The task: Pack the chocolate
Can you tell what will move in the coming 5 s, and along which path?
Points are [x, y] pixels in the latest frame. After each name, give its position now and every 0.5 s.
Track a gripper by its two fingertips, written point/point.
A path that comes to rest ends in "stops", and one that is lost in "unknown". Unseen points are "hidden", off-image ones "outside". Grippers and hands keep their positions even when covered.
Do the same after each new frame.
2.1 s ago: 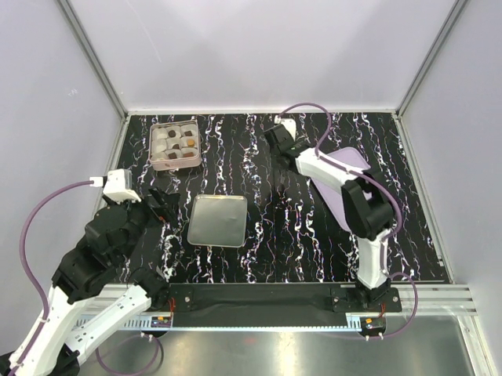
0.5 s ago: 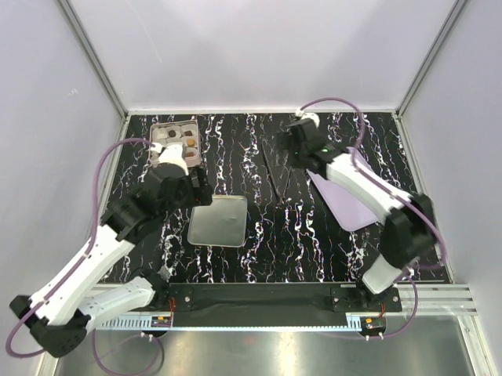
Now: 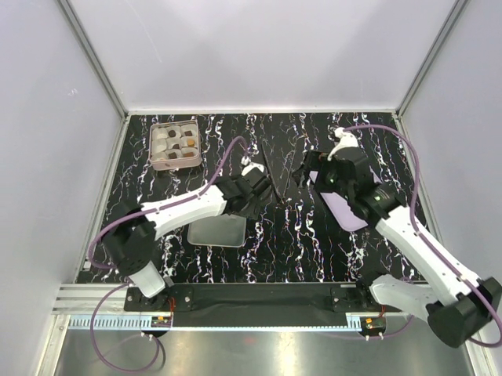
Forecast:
pink tin lid with rabbit picture: [217, 221] [218, 221] [225, 217] [237, 203] [224, 214] [230, 225] [234, 224] [236, 223] [231, 214] [232, 194] [244, 182]
robot's left gripper: [237, 209]/[250, 212] [244, 217]/[253, 219] [248, 219]/[248, 219] [258, 196]/[258, 196] [235, 221]/[235, 221] [236, 231]/[236, 231] [240, 230]/[240, 230] [240, 228]/[240, 228] [211, 177]/[230, 184] [156, 146]/[182, 137] [140, 153]/[150, 147]
robot's right gripper: [294, 174]/[319, 176] [300, 173]/[324, 175] [306, 177]/[330, 180] [286, 177]/[306, 168] [273, 197]/[277, 167] [264, 208]/[256, 181] [256, 228]/[245, 205] [250, 221]/[247, 215] [242, 209]/[241, 207] [234, 183]/[234, 182] [253, 168]/[254, 167]

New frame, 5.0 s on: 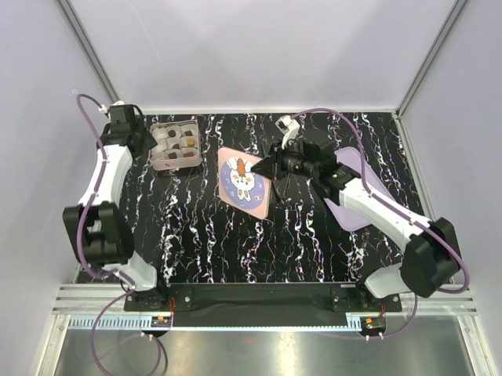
pink tin lid with rabbit picture: [244, 183] [248, 178] [249, 177] [249, 179] [244, 179] [234, 173] [212, 169] [193, 171] [188, 170] [193, 167] [193, 172]
pink tin box of chocolates: [175, 145] [175, 145] [175, 145] [176, 147] [181, 156] [189, 174] [190, 175] [190, 175] [190, 175] [194, 172] [195, 172]
robot's left gripper: [140, 152]/[150, 145] [137, 160]/[145, 156] [143, 161]/[150, 157] [148, 161]/[149, 160] [155, 172]/[155, 172] [161, 190]/[164, 188] [134, 175]/[151, 163] [139, 168]/[155, 156] [147, 178]/[161, 167] [155, 186]/[168, 175] [157, 182]/[169, 172]
robot's right gripper: [253, 168]/[254, 167] [259, 163]/[261, 162] [259, 164]/[260, 163] [259, 166]/[260, 165] [257, 167]/[258, 166] [244, 158]/[245, 158] [218, 149]/[219, 149] [200, 155]/[201, 155] [197, 153]/[198, 154] [204, 151]/[206, 152] [209, 148]/[211, 150]

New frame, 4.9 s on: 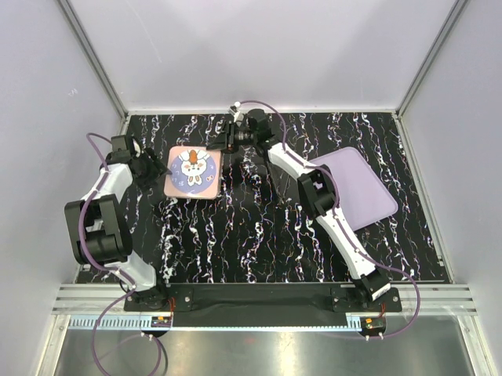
robot's left gripper: [157, 183]/[169, 172] [159, 175]/[169, 166] [159, 172]/[168, 165] [160, 174]/[168, 168] [163, 174]/[172, 169] [166, 176]/[173, 171] [167, 174]/[171, 171] [166, 169]/[170, 167] [169, 168]/[173, 166] [169, 164]/[172, 162] [163, 166]/[171, 161]
robot's right gripper: [207, 149]/[210, 151] [217, 141]/[221, 143] [228, 138]/[232, 140] [219, 167]/[223, 168] [217, 174]/[222, 175] [217, 174]/[221, 175] [217, 174]/[220, 175] [216, 169]/[219, 170] [219, 164]/[223, 165] stops

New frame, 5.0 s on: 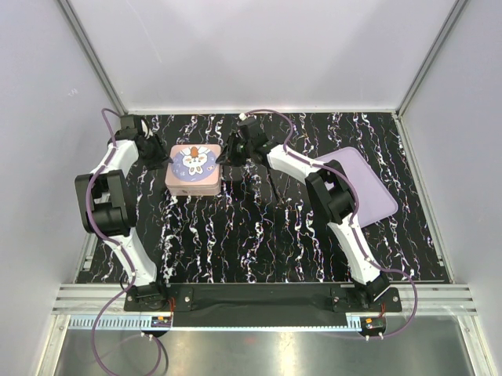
robot's left gripper: [163, 166]/[171, 161] [165, 158]/[173, 154] [172, 172]/[178, 168] [173, 172]/[179, 168] [173, 172]/[179, 167] [169, 146]/[175, 141] [174, 156]/[180, 152] [165, 150]/[177, 144] [183, 175]/[204, 177] [203, 193]/[221, 203] [203, 192]/[222, 199]
robot's right gripper: [217, 162]/[220, 163] [217, 162]/[220, 163] [222, 162]/[225, 163] [206, 154]/[206, 154] [210, 171]/[210, 171] [204, 143]/[204, 143] [208, 161]/[208, 161] [224, 158]/[231, 159] [267, 183]/[289, 180] [321, 190]/[347, 194] [316, 188]/[344, 191]

